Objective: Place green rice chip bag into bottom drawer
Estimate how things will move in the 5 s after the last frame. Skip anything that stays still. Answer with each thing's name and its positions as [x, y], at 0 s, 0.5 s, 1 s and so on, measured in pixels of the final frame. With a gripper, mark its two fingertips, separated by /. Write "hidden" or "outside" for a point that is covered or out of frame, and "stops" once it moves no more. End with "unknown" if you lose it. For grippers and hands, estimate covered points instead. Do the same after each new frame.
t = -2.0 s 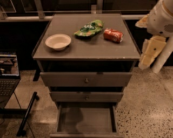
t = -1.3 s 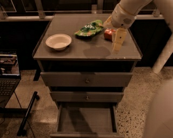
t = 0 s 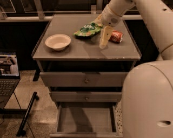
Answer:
robot gripper: [93, 23]/[102, 48] [96, 21]/[103, 47] [97, 17]/[103, 44] [91, 17]/[97, 43] [88, 21]/[94, 46] [86, 25]/[92, 47] [86, 31]/[90, 44] [87, 36]/[88, 39] [87, 36]/[88, 38] [87, 36]/[88, 38] [92, 35]/[93, 37]

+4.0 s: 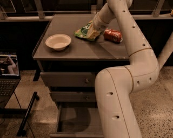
robot gripper: [87, 36]/[88, 38] [87, 36]/[88, 38] [92, 35]/[93, 37] [97, 31]/[98, 33] [98, 23]/[100, 25] [98, 23]/[99, 26] [95, 15]/[97, 30] [93, 7]/[96, 35] [94, 6]/[96, 36] [93, 10]/[95, 39] [93, 13]/[94, 41]

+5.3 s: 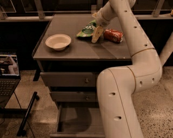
green rice chip bag: [91, 29] [90, 29] [89, 30] [89, 29] [89, 29] [90, 28] [91, 28] [93, 23] [94, 18] [94, 26] [91, 23]
robot gripper: [92, 16]/[93, 42] [91, 21]/[92, 44] [90, 23]/[91, 42] [91, 24]/[91, 39] [92, 24]/[91, 36] [92, 23]/[91, 35] [94, 22]/[94, 32] [97, 15]/[97, 27] [99, 9]/[99, 23] [99, 17]/[99, 31] [97, 17]/[95, 28]

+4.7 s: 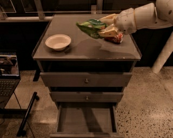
green rice chip bag: [94, 28] [89, 20] [85, 12] [83, 10] [85, 20] [95, 40] [105, 61] [108, 72] [114, 87] [122, 101] [125, 110]
robot gripper: [99, 20]/[98, 33] [95, 16]/[94, 26] [91, 11]/[89, 18] [91, 11]/[87, 17] [97, 17]/[90, 30] [107, 36]/[98, 50] [115, 57]/[106, 70] [118, 68]/[109, 80] [122, 85]/[113, 94] [130, 102]/[121, 107] [132, 112]/[123, 115]

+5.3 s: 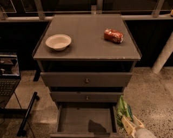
green rice chip bag: [124, 113] [125, 114] [123, 115] [120, 115] [117, 115] [114, 118] [113, 118] [110, 118] [105, 120] [105, 120] [103, 119]
robot gripper: [131, 116]/[123, 117] [132, 116]/[124, 118] [129, 116]/[122, 117] [125, 115]/[119, 115] [121, 115]/[117, 114] [117, 116]/[114, 115] [116, 116]/[113, 115] [112, 116]/[110, 115] [107, 118]/[105, 116] [106, 118]/[104, 116] [104, 119]/[102, 115]

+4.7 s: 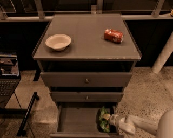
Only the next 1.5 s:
green rice chip bag: [105, 120] [103, 119] [99, 118] [96, 118]
robot gripper: [106, 118]/[104, 116] [104, 119]/[101, 115] [103, 120]/[99, 113] [104, 121]/[97, 112]

